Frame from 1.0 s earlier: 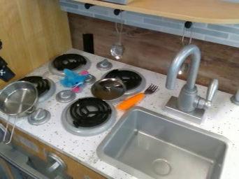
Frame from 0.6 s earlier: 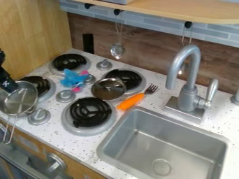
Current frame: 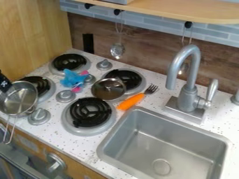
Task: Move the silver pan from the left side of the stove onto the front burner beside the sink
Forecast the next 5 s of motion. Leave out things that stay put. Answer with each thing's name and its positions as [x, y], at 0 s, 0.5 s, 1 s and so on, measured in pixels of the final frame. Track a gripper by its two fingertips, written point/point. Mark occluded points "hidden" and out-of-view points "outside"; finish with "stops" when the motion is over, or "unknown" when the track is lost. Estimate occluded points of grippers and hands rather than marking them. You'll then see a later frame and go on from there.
silver pan: [17, 101] [17, 101] [17, 101] [17, 101] [17, 101] [14, 110] [14, 102] [15, 91] [16, 106] [40, 118] [58, 121]
black robot gripper: [9, 89]/[0, 87] [1, 85]/[0, 84] [3, 93]/[0, 91] [5, 101]/[0, 99] [9, 105]/[0, 105] [6, 111]/[1, 112] [4, 103]/[0, 104] [2, 91]/[0, 92] [0, 107]/[0, 109] [25, 119]/[21, 121] [41, 122]/[37, 123]

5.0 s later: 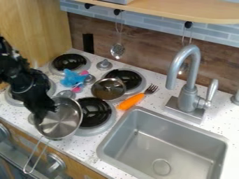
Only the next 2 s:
silver pan: [58, 121] [69, 115] [80, 109] [84, 108] [84, 108]
black robot gripper: [41, 122]/[37, 123] [54, 116]/[51, 118] [68, 111]/[64, 113] [75, 107]/[67, 106] [77, 103]/[63, 98]

